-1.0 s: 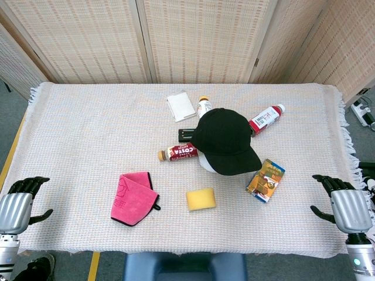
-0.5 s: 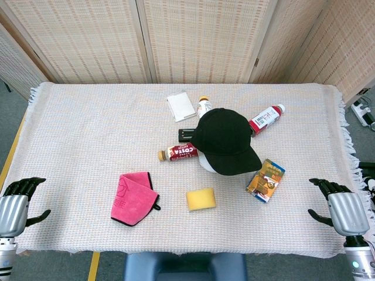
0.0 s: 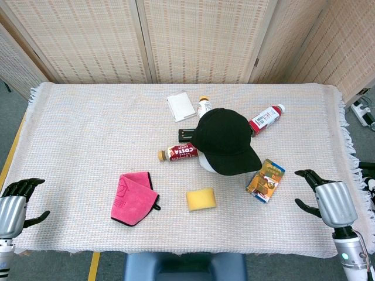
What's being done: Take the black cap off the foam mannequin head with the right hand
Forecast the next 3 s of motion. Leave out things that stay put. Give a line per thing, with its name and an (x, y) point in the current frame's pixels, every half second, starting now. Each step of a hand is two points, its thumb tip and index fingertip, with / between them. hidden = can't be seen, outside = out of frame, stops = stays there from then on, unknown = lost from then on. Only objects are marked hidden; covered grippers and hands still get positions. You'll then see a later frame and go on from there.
black baseball cap: (226, 141) (226, 141) (223, 142) (223, 124) (227, 103) (261, 107) (275, 148)
left robot hand: (49, 212)/(44, 181) (49, 213)/(45, 182) (50, 214)/(46, 184) (53, 214)/(50, 185) (57, 214)/(55, 184) (62, 213)/(61, 184) (63, 215)/(62, 186)
right robot hand: (296, 200)/(295, 173) (261, 182)/(258, 156) (246, 171)/(244, 160) (247, 150)/(248, 142) (249, 128)/(252, 115) (284, 129)/(287, 115) (296, 163)/(294, 152)

